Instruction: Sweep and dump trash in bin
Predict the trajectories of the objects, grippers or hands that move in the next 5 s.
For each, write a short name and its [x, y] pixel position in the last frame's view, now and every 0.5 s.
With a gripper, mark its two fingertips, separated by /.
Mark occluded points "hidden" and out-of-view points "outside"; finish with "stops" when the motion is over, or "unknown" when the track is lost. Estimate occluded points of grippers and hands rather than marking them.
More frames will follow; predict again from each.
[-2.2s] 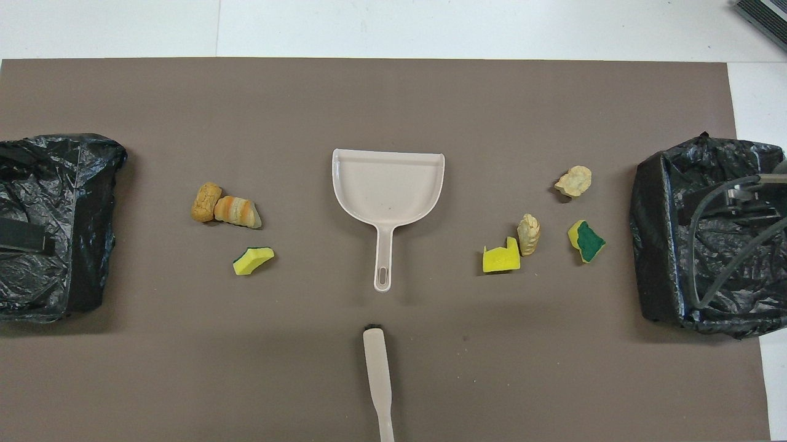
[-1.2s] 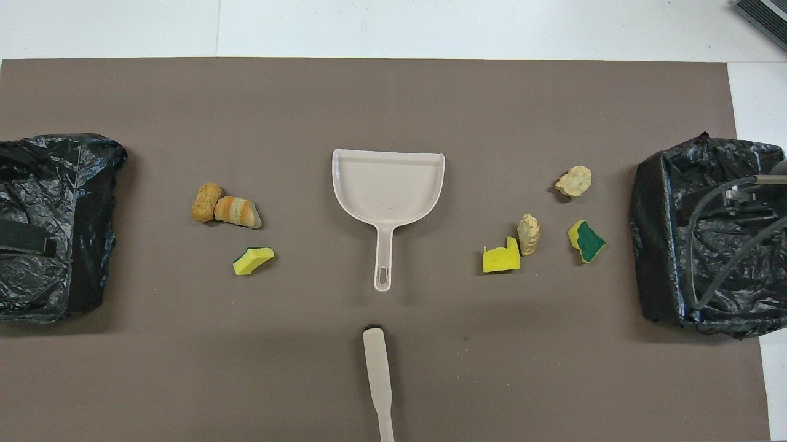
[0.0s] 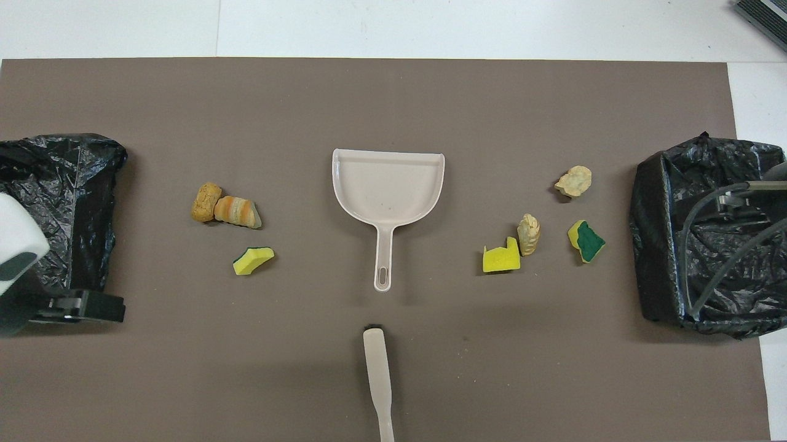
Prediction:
beige dustpan: [387, 194] [387, 194] [387, 194] [387, 194] [387, 194] [387, 194] [387, 194] [387, 195] [387, 194] [393, 199] [390, 229]
beige hand brush: [380, 390] [380, 390] [380, 390] [380, 390] [380, 390] [380, 390] [380, 390] [374, 388] [340, 377] [308, 360] [180, 272]
robot's left gripper: [138, 331]/[70, 328] [260, 384]/[196, 380] [345, 402]/[287, 404] [390, 430]/[339, 431] [413, 438]/[365, 438] outside [400, 441]/[375, 441] [386, 439]/[372, 440] [343, 426]/[328, 427] [286, 367]/[271, 370] [194, 310]/[178, 314]
robot's right gripper: [735, 228]/[669, 226] [679, 227]/[618, 231] [595, 212]/[538, 211] [516, 211]/[465, 206] [451, 228]/[402, 221] [413, 245]/[366, 239] [411, 263]/[375, 259] [401, 263]/[384, 262] [415, 257]/[399, 260] [464, 244]/[450, 253] [465, 242]/[459, 257]

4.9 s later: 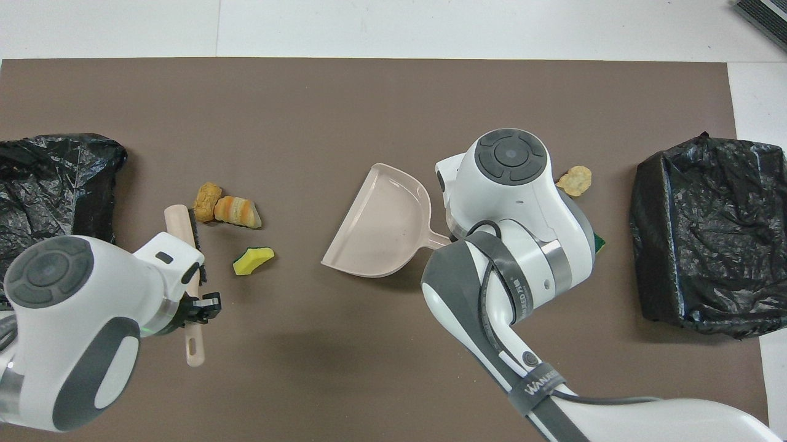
beige dustpan: [389, 226] [398, 247] [408, 255] [402, 256] [393, 257] [393, 256] [389, 255] [396, 249] [415, 240] [437, 231] [496, 231]
beige hand brush: [187, 277] [132, 233] [152, 231] [191, 241] [246, 256] [261, 260] [331, 275] [284, 256] [284, 274] [312, 303] [336, 331]
brown nugget: [205, 201] [205, 201] [205, 201] [233, 207] [275, 215] [289, 218] [359, 239] [364, 232] [381, 223] [401, 215] [452, 215]
orange-striped bread piece: [237, 211] [237, 211] [237, 211] [264, 214] [305, 217] [320, 221] [391, 235] [398, 228] [416, 218] [437, 209] [492, 206]
small yellow-green sponge wedge: [253, 260] [253, 260] [253, 260] [259, 261] [269, 263] [283, 265] [358, 275] [364, 268] [382, 261] [404, 254] [461, 256]
robot's left gripper: [205, 317]/[189, 321] [139, 269]/[125, 272] [173, 273]/[159, 274] [209, 283]/[196, 282] [259, 296]/[247, 294] [310, 316]/[297, 314] [343, 311]/[330, 312] [299, 284]/[285, 289] [267, 282]/[253, 287] [317, 337]/[302, 339] [340, 368]/[326, 369]
robot's right gripper: [463, 243]/[457, 258] [482, 242]/[481, 258] [485, 247]/[485, 264] [478, 247]/[478, 263] [468, 246]/[468, 262] [466, 245]/[467, 260] [466, 245]/[467, 261] [471, 241]/[471, 257] [499, 219]/[500, 237] [512, 216]/[513, 233] [580, 204]/[583, 222]

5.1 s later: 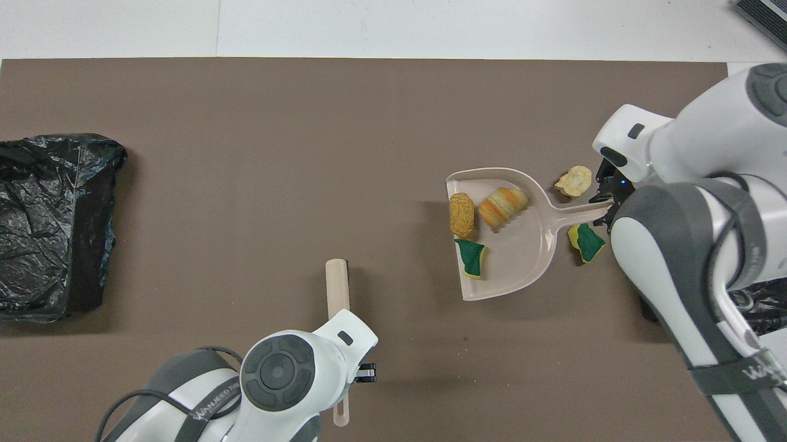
beige dustpan: [507, 231] [561, 220] [653, 227] [743, 244] [778, 248] [783, 246] [759, 225] [712, 193] [613, 160] [468, 148] [387, 173]
beige hand brush: [339, 335] [359, 345] stops
brown nugget: [461, 215] [461, 217] [483, 252] [483, 252] [483, 252] [483, 252] [483, 252] [483, 252] [483, 252] hidden [483, 252]
orange-striped bread piece: [502, 206] [556, 195] [644, 203] [730, 219] [724, 219] [698, 218] hidden hidden [698, 220] stops
small yellow-green sponge wedge: [471, 257] [518, 246] [606, 249] [699, 266] [731, 264] [729, 260] stops
robot's left gripper: [347, 372]/[333, 373] [371, 377]/[357, 378] [372, 374]/[359, 375] [372, 373]/[359, 374] [371, 373]/[358, 375] [371, 374]/[358, 376] [378, 362]/[338, 370] [346, 299]/[300, 314] [276, 277]/[228, 288] [202, 268]/[151, 274] [141, 252]/[82, 258]
robot's right gripper: [594, 203]/[597, 221] [702, 204]/[704, 223] outside outside outside outside outside [771, 209]/[754, 224] [635, 195]/[615, 202] [488, 202]/[469, 204] [399, 226]/[382, 227]

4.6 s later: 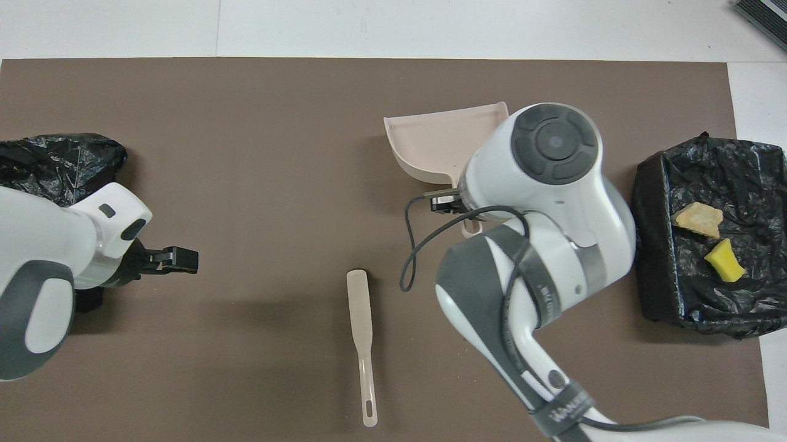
beige dustpan: [451, 151] [375, 177] [374, 172] [373, 167] stops
beige hand brush: [363, 340] [363, 340] [363, 340] [363, 340] [363, 340] [363, 340] [363, 340] [363, 340] [366, 339] [383, 337] [459, 313]
robot's left gripper: [190, 265]/[137, 271] [136, 249]/[76, 256] [109, 232]/[41, 237] [116, 228]/[50, 233] [175, 194]/[113, 199] [259, 182]/[202, 183] [354, 190]/[303, 194] [380, 207]/[332, 211] [397, 228]/[351, 231] [393, 229]/[358, 231] [381, 229]/[366, 229]
robot's right gripper: [469, 207]/[451, 209] [389, 228]/[373, 229] [395, 220]/[360, 220] [424, 235]/[370, 235] [408, 298]/[354, 303] [397, 360]/[346, 363] [389, 376]/[344, 381] [385, 377]/[355, 379] [378, 376]/[365, 377] [421, 376]/[408, 375] [484, 355]/[470, 352]

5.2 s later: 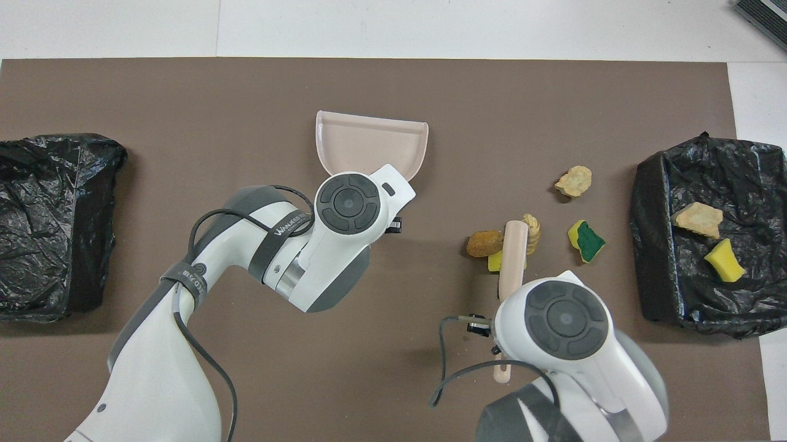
beige dustpan: [370, 157] [348, 161] [335, 223] [338, 247] [355, 249] [360, 253] stops
beige hand brush: [509, 295] [582, 263] [624, 235] [611, 227] [540, 238] [485, 255] [430, 274] [460, 272] [534, 266] [585, 266] [584, 280]
brown nugget: [486, 242] [489, 235] [492, 232] [492, 230] [491, 231] [435, 244] [377, 259] [365, 265] [350, 271] stops
yellow sponge chunk: [507, 258] [509, 260] [509, 260] [509, 260] [504, 264] hidden hidden hidden [471, 284] stops
green-topped sponge piece: [587, 241] [587, 241] [587, 241] [585, 241] [555, 248] [555, 250] [557, 252] [557, 252] [557, 252] [556, 251] [546, 251]
pale ridged bread piece: [528, 233] [528, 233] [528, 233] [528, 233] [521, 236] [465, 253] [408, 273] [405, 281] [405, 289] stops
pale yellow food lump: [573, 182] [573, 182] [573, 182] [573, 179] [499, 191] [445, 211] [390, 231] [376, 237] [357, 244] stops
robot's left gripper: [372, 225]/[357, 224] [318, 234]/[303, 227] [274, 271]/[263, 258] [270, 292]/[262, 278] [284, 289]/[278, 274] [292, 298]/[285, 283] stops
robot's right gripper: [512, 335]/[498, 332] [609, 292]/[594, 291] [638, 268]/[625, 269] [618, 257]/[606, 260] [558, 267]/[546, 270] [475, 293]/[463, 295] [417, 324]/[405, 327] [478, 323]/[464, 326] [570, 299]/[555, 300] [632, 299]/[619, 300] [602, 317]/[590, 318]

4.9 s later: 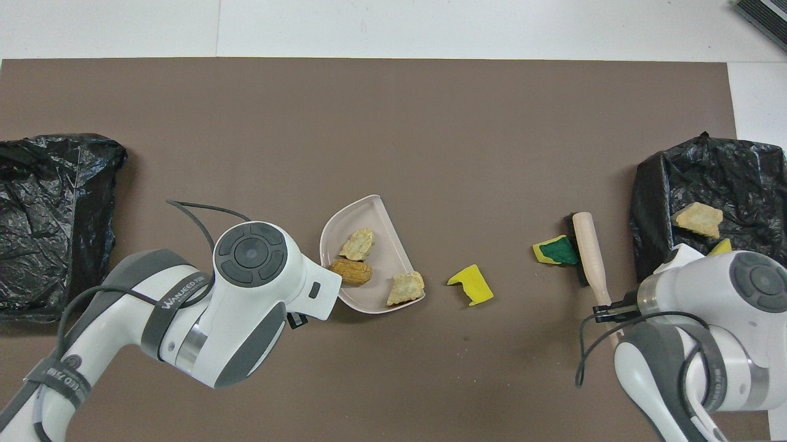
beige dustpan: [363, 258] [363, 260] [362, 262] [362, 262] [359, 257] [353, 247] [317, 225] [265, 200] [143, 199] [52, 200] [3, 220]
beige hand brush: [595, 277] [555, 287] [498, 306] [419, 298] [405, 297] [434, 289] [432, 297] [407, 313] [381, 335] [365, 348] [364, 347]
brown nugget: [350, 271] [350, 274] [349, 275] [346, 269] [343, 262] [337, 251] [301, 231] [249, 209] [129, 209] [35, 211] hidden
yellow sponge chunk: [471, 284] [471, 284] [464, 290] [395, 290] [374, 298] [387, 284] [359, 256] [314, 225] [187, 232] [86, 240] [4, 261]
green-topped sponge piece: [555, 250] [523, 253] [471, 264] [390, 263] [379, 254] [375, 244] [338, 219] [288, 192] [174, 192] [81, 194] [2, 212]
pale ridged bread piece: [405, 289] [406, 290] [405, 291] [370, 290] [353, 284] [343, 275] [311, 255] [264, 232] [138, 235] [40, 241] hidden
pale yellow food lump: [357, 244] [357, 247] [357, 248] [357, 243] [353, 230] [346, 217] [302, 194] [248, 170] [133, 166] [42, 165] hidden
robot's left gripper: [293, 298]/[286, 284] [293, 302]/[286, 288] [292, 303]/[286, 289] [292, 303]/[285, 289] [292, 303]/[285, 289] [291, 298]/[282, 285] [276, 282]/[265, 271] [208, 271]/[195, 260] [69, 266]/[57, 253] outside outside
robot's right gripper: [614, 313]/[601, 314] [557, 327]/[544, 327] [500, 343]/[487, 342] [421, 336]/[409, 335] [389, 334]/[376, 333] [446, 331]/[431, 330] [482, 325]/[467, 325] [421, 354]/[406, 355] [381, 381]/[367, 382] [384, 385]/[356, 387] [418, 349]/[365, 353]

